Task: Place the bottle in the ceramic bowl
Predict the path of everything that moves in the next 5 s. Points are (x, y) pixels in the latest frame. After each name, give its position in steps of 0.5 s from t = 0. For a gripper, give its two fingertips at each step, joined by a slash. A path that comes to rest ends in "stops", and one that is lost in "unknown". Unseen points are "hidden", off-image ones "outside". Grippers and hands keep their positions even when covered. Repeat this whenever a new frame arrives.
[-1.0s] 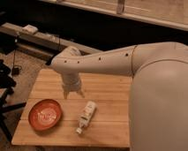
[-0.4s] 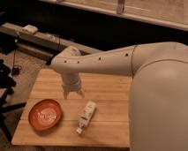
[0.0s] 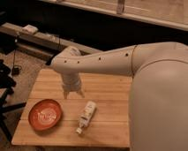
clear plastic bottle with white cap: (87, 117) (87, 117) (87, 117) (87, 117) (87, 117) (86, 117) (86, 118) (86, 118) (86, 118) (84, 118) (79, 115)
robot's right gripper: (66, 100)/(84, 98) (66, 100)/(84, 98) (66, 100)/(84, 98) (68, 105)/(86, 102) (76, 108)/(93, 106) (80, 111)/(97, 110) (79, 113)/(96, 113) (80, 115)/(96, 115) (79, 116)/(95, 116) (82, 118)/(91, 118) (82, 114)/(83, 113)

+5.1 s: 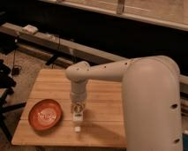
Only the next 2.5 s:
clear plastic bottle with white cap: (78, 115) (63, 113) (49, 113) (47, 113) (46, 112) (45, 116)
robot's right gripper: (78, 112)/(79, 112) (60, 111)/(61, 111) (48, 113)/(52, 111) (39, 118)/(54, 108) (33, 118)/(53, 105) (33, 118)/(52, 105)

